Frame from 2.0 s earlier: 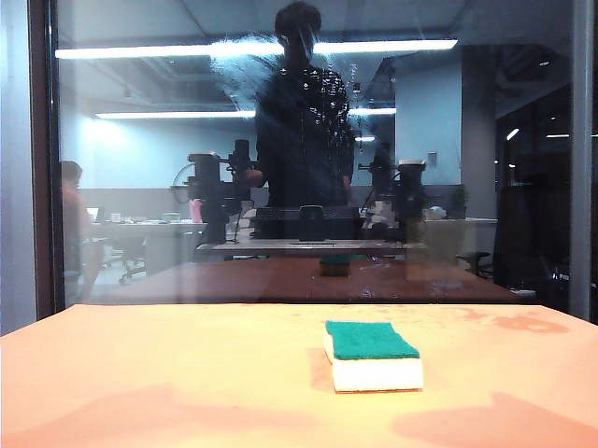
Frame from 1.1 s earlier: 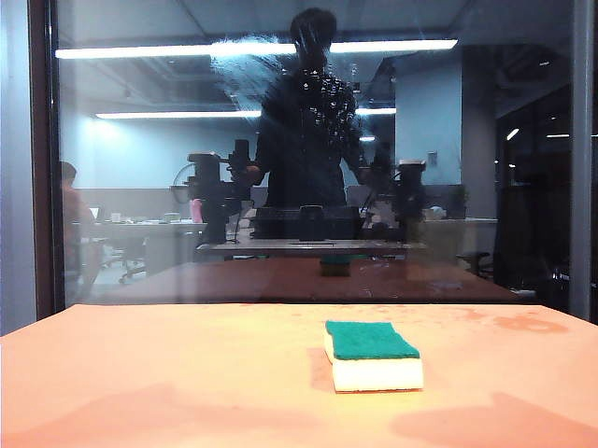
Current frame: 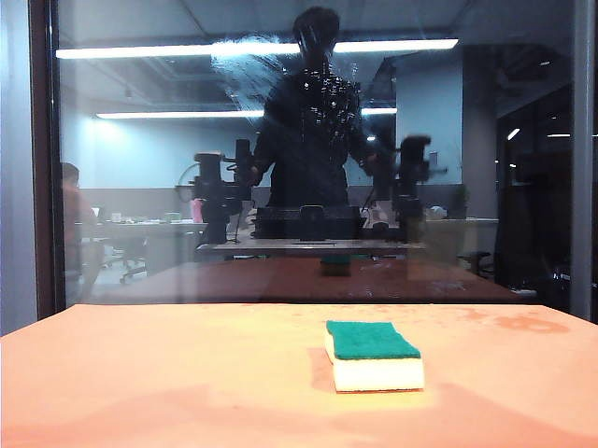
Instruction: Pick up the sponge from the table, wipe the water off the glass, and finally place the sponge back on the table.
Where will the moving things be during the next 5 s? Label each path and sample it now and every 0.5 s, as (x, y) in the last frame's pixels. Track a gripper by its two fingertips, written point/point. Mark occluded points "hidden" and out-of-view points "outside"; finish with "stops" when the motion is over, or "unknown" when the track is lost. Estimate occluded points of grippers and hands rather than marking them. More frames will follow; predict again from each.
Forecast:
green and yellow sponge: (373, 356) (373, 356) (373, 356) (373, 356) (373, 356) (373, 356) (373, 356) (372, 356) (373, 344) (365, 305) (352, 207)
robot's left gripper: outside (13, 157)/(13, 157) (35, 212)/(35, 212) (35, 212)/(35, 212) (35, 212)/(35, 212) (36, 212)/(36, 212) (36, 212)/(36, 212) (36, 212)/(36, 212) (36, 212)/(36, 212) (36, 212)/(36, 212) (21, 218)/(21, 218)
robot's right gripper: outside outside (512, 107)/(553, 148) (450, 226)/(502, 275) (391, 279)/(440, 327) (364, 286)/(412, 324) (354, 313)/(407, 350) (359, 344)/(404, 372) (380, 366)/(384, 369) (365, 303)/(369, 305) (345, 189)/(348, 191)

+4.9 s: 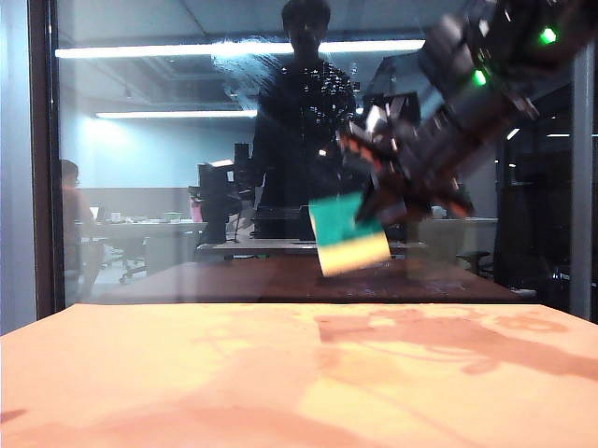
green and yellow sponge: (349, 233) (359, 142) (365, 83) (361, 62) (363, 77) (366, 91) (364, 70) (359, 103) (352, 102) (350, 82) (338, 135)
robot's left gripper: (29, 215)/(29, 215) (12, 219)/(12, 219) (6, 192)/(6, 192) stops
robot's right gripper: (347, 226)/(351, 228) (353, 132)/(357, 133) (370, 75)/(373, 76) (362, 42)/(365, 43) (361, 107)/(364, 108) (364, 123)/(367, 123) (366, 47)/(369, 48) (360, 144)/(363, 144) (349, 82)/(352, 82) (350, 74)/(353, 75) (336, 158)/(338, 159)

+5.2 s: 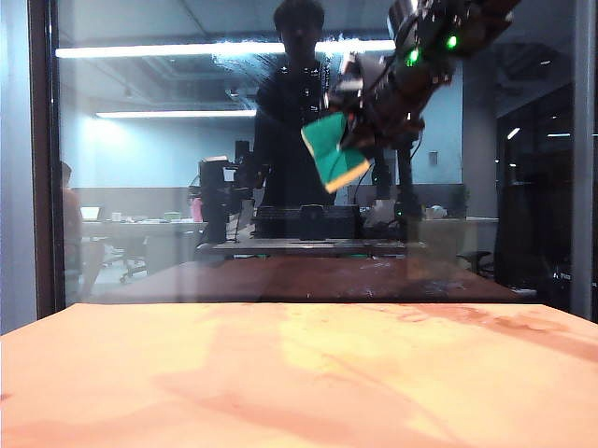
green and yellow sponge: (335, 152) (332, 112) (327, 95) (318, 131) (320, 56) (314, 51) (310, 105) (316, 34) (303, 66) (292, 108) (333, 49)
robot's left gripper: (6, 192)/(6, 192) (6, 198)/(6, 198) (5, 212)/(5, 212) stops
robot's right gripper: (334, 143)/(336, 144) (339, 9)/(342, 10) (321, 135)/(323, 136) (317, 121)/(320, 121) outside (310, 60)/(313, 61) (310, 111)/(313, 111) (318, 10)/(321, 11) (296, 80)/(299, 81) (292, 102)/(295, 102) (335, 35)/(338, 35)

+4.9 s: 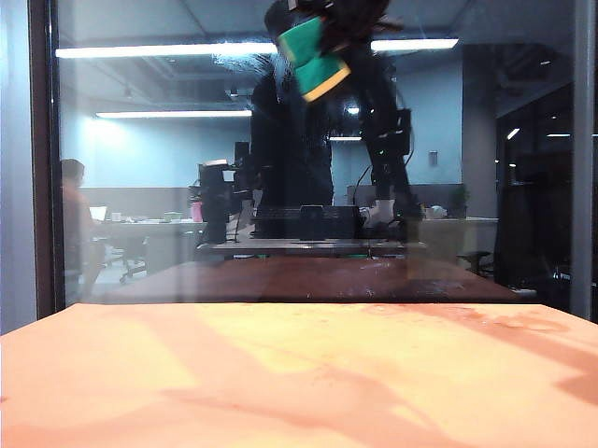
green and yellow sponge: (314, 59) (378, 24) (427, 1) (450, 1) (481, 0) (514, 2) (534, 47) (550, 138) (534, 214) (463, 272) (394, 312)
robot's right gripper: (318, 50)/(321, 50) (381, 12)/(384, 13) outside outside outside outside (538, 36)/(543, 37) (554, 132)/(559, 134) (536, 206)/(541, 208) (463, 273)/(468, 275) (396, 304)/(401, 307)

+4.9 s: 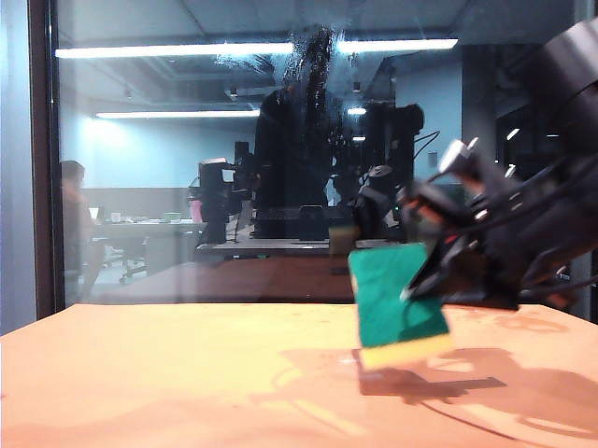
green and yellow sponge: (399, 305) (368, 344) (349, 367) stops
robot's left gripper: (1, 204)/(1, 204) (1, 204)/(1, 204) outside outside outside outside outside outside outside stops
robot's right gripper: (403, 296)/(407, 298) (353, 302)/(395, 334) (387, 257)/(391, 259) (457, 170)/(461, 171) (596, 135)/outside outside outside outside outside outside outside

